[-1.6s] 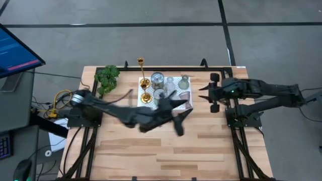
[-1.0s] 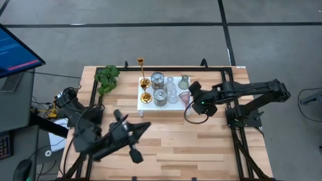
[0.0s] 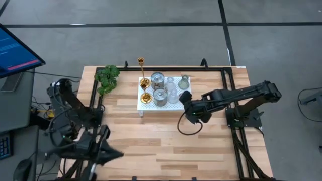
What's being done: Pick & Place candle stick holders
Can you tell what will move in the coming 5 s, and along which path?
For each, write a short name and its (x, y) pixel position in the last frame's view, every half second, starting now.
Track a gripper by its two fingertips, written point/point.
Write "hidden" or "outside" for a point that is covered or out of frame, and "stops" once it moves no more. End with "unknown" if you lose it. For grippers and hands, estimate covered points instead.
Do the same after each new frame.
left gripper: (124, 154)/(124, 155) (126, 152)/(126, 153) (127, 150)/(127, 151) (125, 139)/(125, 140) (122, 141)/(122, 142) (122, 140)/(122, 141) (122, 140)/(122, 141) (121, 140)/(121, 141) (121, 139)/(121, 140) stops
right gripper: (187, 103)/(192, 110) (188, 103)/(190, 111) (189, 103)/(188, 112) (191, 100)/(189, 111) (192, 103)/(189, 114) (190, 102)/(187, 111) (190, 102)/(187, 109) (190, 103)/(187, 108) (192, 102)/(190, 106) (195, 100)/(193, 104) (194, 100)/(193, 104)

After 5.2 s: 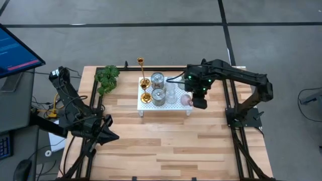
left gripper: (119, 137)/(119, 138) (119, 136)/(119, 137) (119, 136)/(119, 137) (119, 136)/(119, 137) (119, 136)/(119, 137) (119, 135)/(119, 136) (93, 124)/(92, 125) (86, 117)/(85, 118) (96, 127)/(95, 128) (107, 137)/(106, 138) (108, 137)/(107, 138)
right gripper: (194, 101)/(193, 105) (193, 100)/(192, 104) (192, 97)/(192, 101) (189, 94)/(188, 98) (188, 91)/(186, 95) (188, 83)/(186, 91) (213, 61)/(213, 66) (228, 73)/(228, 78) (216, 83)/(217, 87) (205, 94)/(205, 97) (204, 95)/(204, 98)

